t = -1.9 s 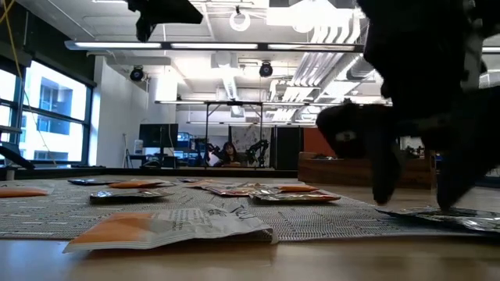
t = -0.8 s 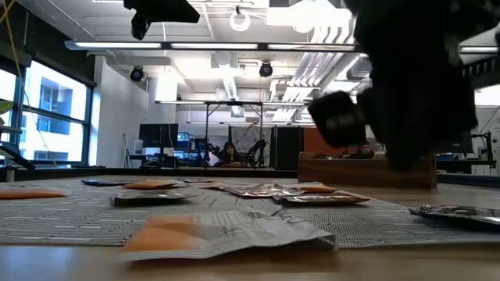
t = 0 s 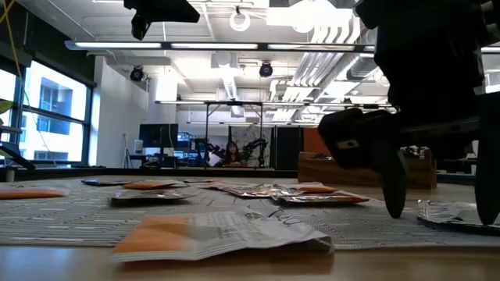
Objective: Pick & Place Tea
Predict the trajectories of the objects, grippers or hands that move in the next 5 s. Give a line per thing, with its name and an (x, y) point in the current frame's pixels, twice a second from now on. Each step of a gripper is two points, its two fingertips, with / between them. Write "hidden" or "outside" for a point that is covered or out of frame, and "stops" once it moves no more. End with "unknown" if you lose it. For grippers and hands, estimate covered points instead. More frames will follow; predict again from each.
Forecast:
dark green foil tea packet: (467, 216) (466, 215) (471, 210) (476, 216) (480, 215) (478, 205) (348, 111) (322, 125) (320, 142) (316, 151) (313, 155)
dark foil tea packet: (107, 183) (109, 183) (112, 183) stops
orange and white Tazo tea packet: (222, 236) (225, 238) (252, 237) (253, 236) (276, 235) (264, 234) (255, 233) stops
grey woven placemat: (229, 212) (230, 213) (236, 212) (236, 212) (244, 212) (241, 212) stops
robot's right gripper: (491, 223)/(401, 218) (436, 244)/(430, 243) (430, 190)/(425, 190) (472, 222)/(412, 213) (490, 238)/(445, 230) (446, 211)/(441, 210) (321, 86)/(321, 86) (334, 116)/(334, 116) (324, 143)/(325, 143) (335, 156)/(339, 156) (337, 130)/(340, 129)

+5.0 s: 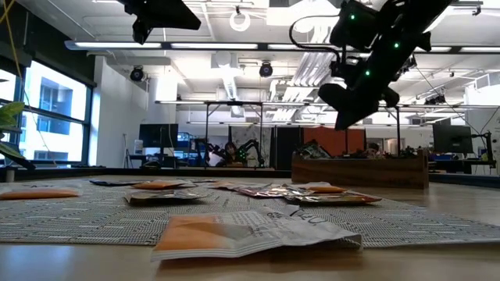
dark green foil tea packet: (313, 155) (313, 155) (314, 156) (314, 157) (316, 158) (320, 159) (324, 161) stops
robot's right gripper: (337, 130)/(340, 129) (305, 136)/(305, 136) (326, 148)/(327, 148) (331, 150)/(331, 150) (332, 161)/(332, 161) (310, 154)/(310, 154) (319, 153)/(319, 153) (325, 153)/(325, 153) (317, 151)/(317, 151) (321, 161)/(321, 161) (319, 170)/(319, 170)

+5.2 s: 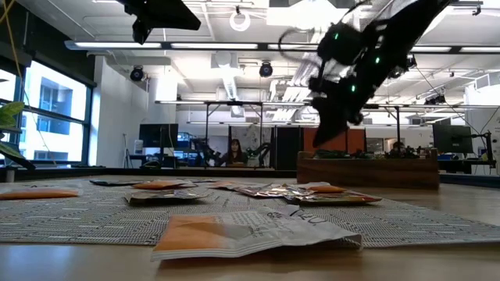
robot's left gripper: (200, 26)/(201, 25) (201, 35)/(202, 34) (203, 33)/(203, 33) (195, 63)/(202, 60) (206, 143)/(214, 139) (199, 181)/(207, 180) (199, 182)/(200, 182) (206, 161)/(209, 160) (192, 183)/(199, 184) (193, 185)/(193, 185) (210, 179)/(210, 179)
robot's right gripper: (314, 147)/(314, 147) (305, 119)/(305, 119) (293, 99)/(290, 101) (295, 113)/(295, 114) (300, 120)/(300, 120) (307, 126)/(307, 126) (311, 130)/(311, 130) stops

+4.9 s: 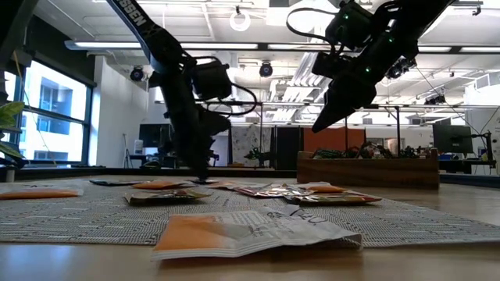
dark green foil tea packet: (202, 182) (216, 183) (236, 170) (235, 169) (232, 183) (232, 183) (240, 184) (249, 185) (250, 184) (261, 181) (271, 179)
dark foil tea packet: (115, 183) (115, 183) (115, 183) (115, 183) (115, 183) (115, 183) (119, 183) (129, 183) (134, 183) stops
orange and white Tazo tea packet: (255, 233) (255, 233) (255, 233) (255, 233) (255, 233) (255, 233) (259, 234) (269, 237) (275, 239) (284, 239) (294, 239)
grey woven placemat: (238, 212) (238, 212) (238, 212) (238, 212) (238, 212) (238, 212) (241, 213) (246, 215) (248, 217) stops
robot's left gripper: (205, 180)/(205, 180) (219, 175)/(219, 175) (232, 157)/(232, 157) (233, 156)/(233, 156) (241, 152)/(241, 152) (229, 163)/(229, 163) (228, 183)/(228, 183) (263, 180)/(263, 180) (261, 166)/(261, 166) (243, 188)/(243, 188) (255, 185)/(255, 185)
robot's right gripper: (312, 131)/(312, 131) (312, 131)/(312, 131) (296, 125)/(294, 129) (261, 154)/(261, 158) (262, 163)/(264, 169) (263, 168)/(266, 175) (265, 172)/(269, 179) (270, 179)/(274, 184) (274, 184)/(278, 188) stops

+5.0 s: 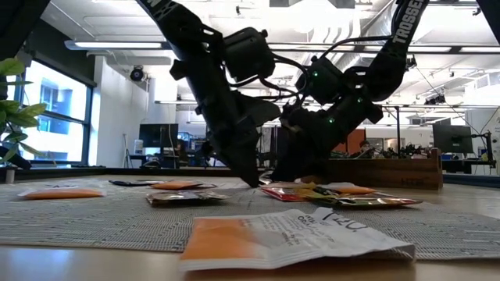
dark green foil tea packet: (271, 179) (280, 142) (311, 141) (331, 154) (330, 154) (336, 156) stops
dark foil tea packet: (135, 183) (133, 183) (135, 183) (137, 183) (137, 183) (137, 183) (137, 183) (151, 183) (165, 183) (157, 183) (165, 183)
orange and white Tazo tea packet: (294, 239) (293, 237) (301, 234) (306, 233) (306, 233) (306, 233) (306, 233) (321, 239) (338, 244) (332, 237) (339, 240)
grey woven placemat: (252, 217) (250, 216) (251, 213) (252, 212) (252, 212) (252, 212) (252, 212) (260, 216) (267, 219) (261, 215) (265, 217)
robot's left gripper: (255, 185)/(255, 185) (250, 187)/(250, 187) (255, 185)/(255, 185) (255, 184)/(255, 184) (255, 184)/(255, 184) (230, 135)/(230, 135) (155, 154)/(155, 154) (130, 185)/(130, 185) (143, 185)/(143, 185) (125, 184)/(125, 184) (130, 184)/(130, 184)
robot's right gripper: (274, 183)/(276, 186) (274, 140)/(274, 140) (330, 129)/(330, 129) (331, 153)/(331, 153) (329, 153)/(330, 152) (331, 120)/(333, 119) (323, 115)/(323, 117) (295, 134)/(294, 137) (236, 158)/(238, 160) (210, 172)/(214, 174) (212, 175)/(217, 178)

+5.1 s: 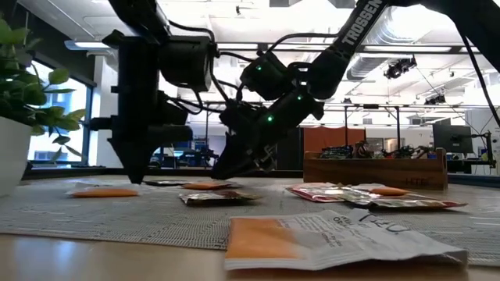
dark foil tea packet: (166, 183) (146, 183) (140, 183) (158, 183) (175, 183) (187, 183) (190, 183) (196, 183) (198, 183) (204, 183) (208, 183)
orange and white Tazo tea packet: (341, 240) (356, 247) (353, 247) (353, 247) (353, 247) (353, 247) (353, 247) (353, 247) (353, 247) (358, 245) (361, 244)
grey woven placemat: (266, 217) (258, 220) (255, 221) (255, 221) (255, 221) (255, 221) (255, 221) (255, 221) (255, 221) (258, 220) (260, 219)
robot's left gripper: (138, 184)/(138, 184) (108, 186)/(108, 186) (119, 174)/(119, 174) (124, 174)/(124, 174) (152, 182)/(152, 182) (182, 183)/(182, 183) (184, 183)/(184, 183) (192, 181)/(192, 181) (171, 164)/(171, 164) (190, 184)/(190, 184) (202, 182)/(202, 182)
robot's right gripper: (211, 175)/(216, 178) (210, 173)/(214, 176) (218, 182)/(222, 185) (218, 183)/(222, 185) (217, 182)/(222, 185) (215, 179)/(219, 182) (211, 174)/(214, 176) (212, 175)/(213, 176) (223, 162)/(225, 163) (224, 178)/(227, 181) (218, 177)/(221, 181)

